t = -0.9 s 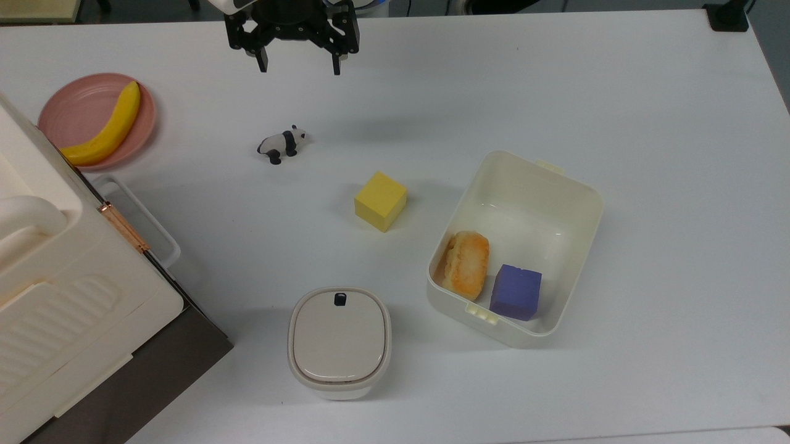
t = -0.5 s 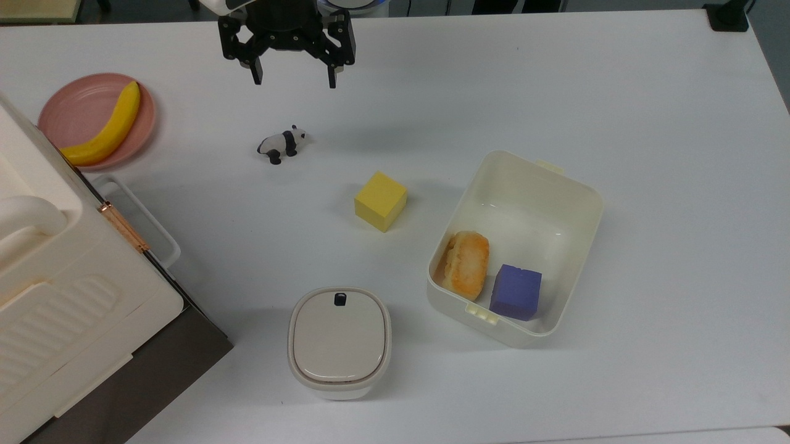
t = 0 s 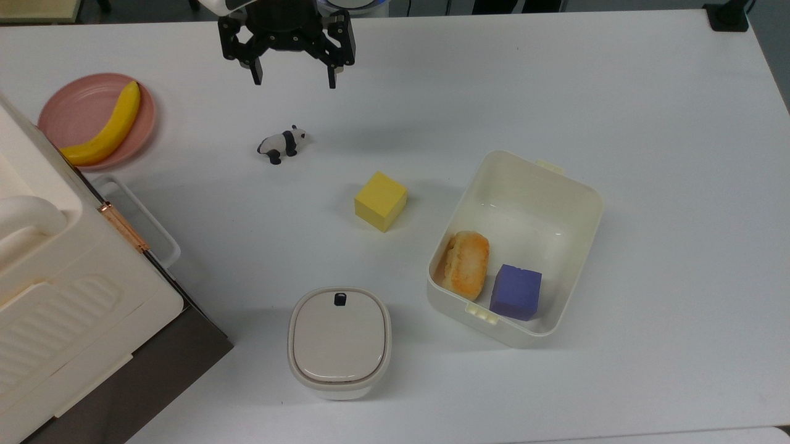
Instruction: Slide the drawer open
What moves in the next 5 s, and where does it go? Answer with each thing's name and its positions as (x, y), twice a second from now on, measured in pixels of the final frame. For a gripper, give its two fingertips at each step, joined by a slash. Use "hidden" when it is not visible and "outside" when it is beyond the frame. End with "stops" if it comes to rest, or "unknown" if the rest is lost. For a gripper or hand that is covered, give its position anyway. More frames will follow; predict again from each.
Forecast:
wooden drawer with white handle: (78, 269) (78, 269) (78, 269) (78, 269) (78, 269) (78, 269) (78, 269) (79, 268) (100, 254) (144, 225) (152, 220)
gripper: (262, 80)/(330, 83) (267, 86)/(327, 89) (246, 121)/(299, 116) (165, 182)/(218, 172) (152, 217)/(203, 207) (149, 221)/(199, 211) (123, 216)/(178, 209) (137, 221)/(188, 212) (165, 212)/(213, 198) (215, 183)/(259, 164) (260, 173)/(300, 151)

